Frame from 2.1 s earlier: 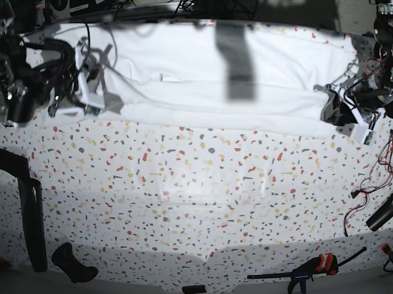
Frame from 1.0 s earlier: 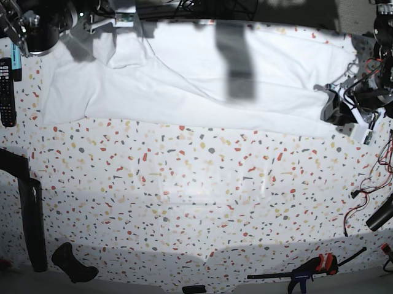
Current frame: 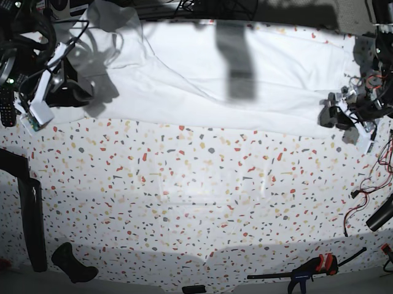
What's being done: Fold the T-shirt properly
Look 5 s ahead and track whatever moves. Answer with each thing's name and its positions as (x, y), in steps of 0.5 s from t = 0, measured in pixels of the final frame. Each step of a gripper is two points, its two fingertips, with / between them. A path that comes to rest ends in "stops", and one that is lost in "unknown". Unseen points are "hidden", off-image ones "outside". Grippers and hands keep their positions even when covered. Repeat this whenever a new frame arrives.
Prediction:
white T-shirt: (193, 74) (193, 74) (193, 74) (193, 74) (192, 73) (192, 72) (193, 70) (192, 76) (191, 91) (189, 106) (190, 114)
robot's left gripper: (332, 128)/(318, 124) (324, 120)/(310, 115) (320, 126)/(316, 125) (309, 122)/(308, 122) (324, 118)/(324, 118) (330, 91)/(329, 91) (340, 109)/(334, 105) (313, 98)/(306, 95) (314, 85)/(308, 82) (294, 119)/(288, 116) (311, 146)/(305, 145)
robot's right gripper: (91, 111)/(86, 116) (91, 111)/(86, 116) (91, 111)/(86, 116) (89, 112)/(84, 117) (84, 112)/(79, 116) (92, 109)/(87, 111) (89, 131)/(84, 132) (120, 123)/(116, 125) (110, 102)/(105, 104) (115, 131)/(111, 132) (101, 158)/(96, 158)

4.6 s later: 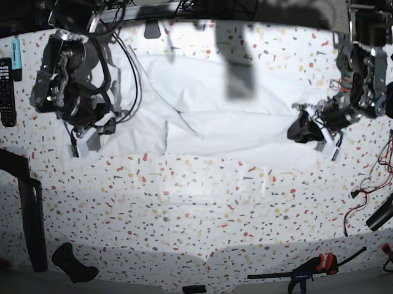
white T-shirt: (189, 108) (190, 115) (191, 122) (195, 124) (196, 124) (196, 125) (196, 125) (197, 125) stops
robot's left gripper: (296, 129)/(290, 127) (310, 145)/(305, 144) (310, 144)/(304, 143) (340, 165)/(325, 158) (312, 161)/(304, 142) (314, 165)/(306, 148) (312, 160)/(303, 150) (319, 148)/(310, 140) (313, 175)/(303, 168) (307, 155)/(298, 146) (316, 149)/(308, 141)
robot's right gripper: (113, 137)/(108, 137) (99, 162)/(94, 162) (114, 186)/(109, 187) (124, 175)/(117, 177) (125, 174)/(112, 178) stops

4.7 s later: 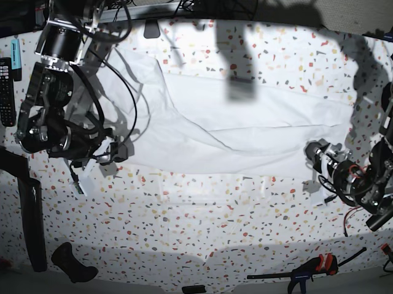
robot's left gripper: (315, 157)/(307, 149) (318, 147)/(309, 139) (309, 140)/(301, 134) (316, 144)/(307, 137) (314, 136)/(305, 129) (319, 145)/(311, 136) (307, 152)/(299, 142) (303, 138)/(296, 128) (307, 131)/(299, 122) (314, 120)/(309, 113) (331, 115)/(326, 106)

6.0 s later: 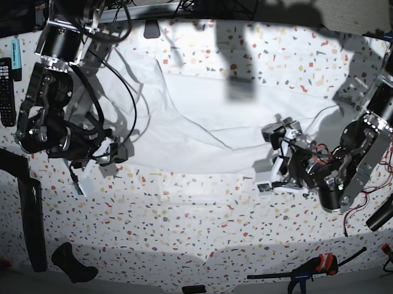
robot's left gripper: (272, 155)/(265, 131) (268, 140)/(259, 120) (269, 123)/(260, 103) (267, 118)/(260, 101) (268, 95)/(260, 79) (276, 99)/(267, 82) (276, 99)/(267, 82) (296, 104)/(287, 86) (300, 106)/(290, 89) stops
robot's right gripper: (123, 172)/(111, 176) (123, 172)/(111, 176) (123, 172)/(111, 176) (123, 172)/(111, 176) (123, 172)/(111, 176) (169, 181)/(157, 184) (207, 151)/(195, 157) (169, 130)/(157, 137) (190, 157)/(178, 166) (182, 98)/(171, 114) (144, 57)/(135, 74)

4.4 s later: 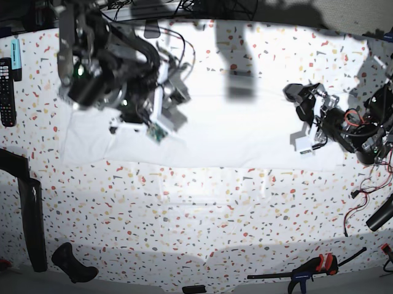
robot's right gripper: (187, 111)/(175, 126) (152, 49)/(142, 66) (132, 77)/(124, 88) (143, 66)/(135, 78) (141, 76)/(132, 87) (136, 105)/(136, 105) (160, 59)/(160, 59) (141, 48)/(136, 63) (136, 51)/(133, 61) (142, 47)/(141, 52) (154, 38)/(151, 49)

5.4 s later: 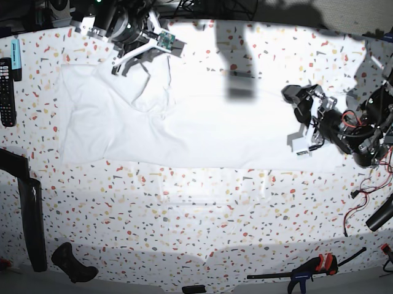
white T-shirt: (198, 118) (198, 118) (197, 122) (196, 128) (195, 133) (194, 133) (190, 134) (187, 135) stops
robot's left gripper: (295, 108)/(286, 91) (295, 108)/(286, 91) (295, 108)/(286, 91) (291, 109)/(282, 92) (291, 109)/(282, 92) (291, 109)/(282, 92) (271, 107)/(262, 89) (270, 111)/(261, 92) stops
robot's right gripper: (167, 38)/(163, 49) (165, 52)/(160, 63) (164, 67)/(164, 68) (154, 107)/(154, 108) (144, 112)/(144, 113) (120, 139)/(120, 139) (93, 193)/(93, 193) (151, 163)/(146, 175) (110, 76)/(108, 89) (109, 64)/(109, 81) (107, 72)/(107, 87)

